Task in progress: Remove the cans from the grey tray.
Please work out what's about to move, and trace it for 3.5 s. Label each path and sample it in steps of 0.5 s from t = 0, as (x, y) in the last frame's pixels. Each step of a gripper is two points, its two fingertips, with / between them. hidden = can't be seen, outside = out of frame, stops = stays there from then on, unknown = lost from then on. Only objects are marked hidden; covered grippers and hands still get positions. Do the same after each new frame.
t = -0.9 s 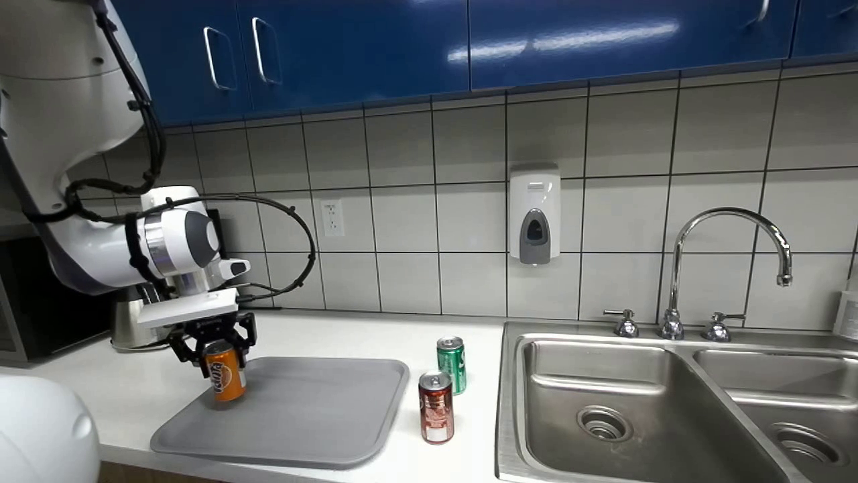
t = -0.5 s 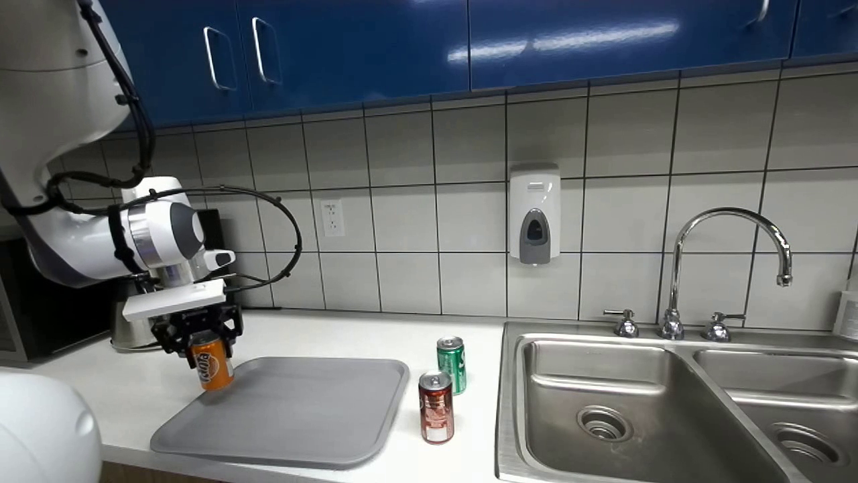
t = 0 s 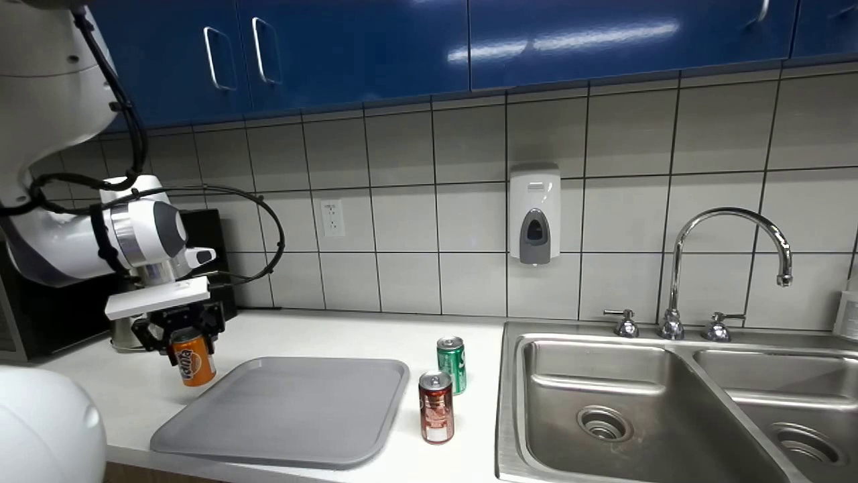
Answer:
orange soda can: (193, 358) (177, 366) (166, 377) stops
gripper: (212, 351)/(179, 361) (197, 357)/(163, 369) (186, 369)/(152, 381) (190, 364)/(145, 380) (195, 351)/(146, 369) (194, 334)/(146, 351) (206, 317)/(157, 335) (238, 313)/(190, 331)

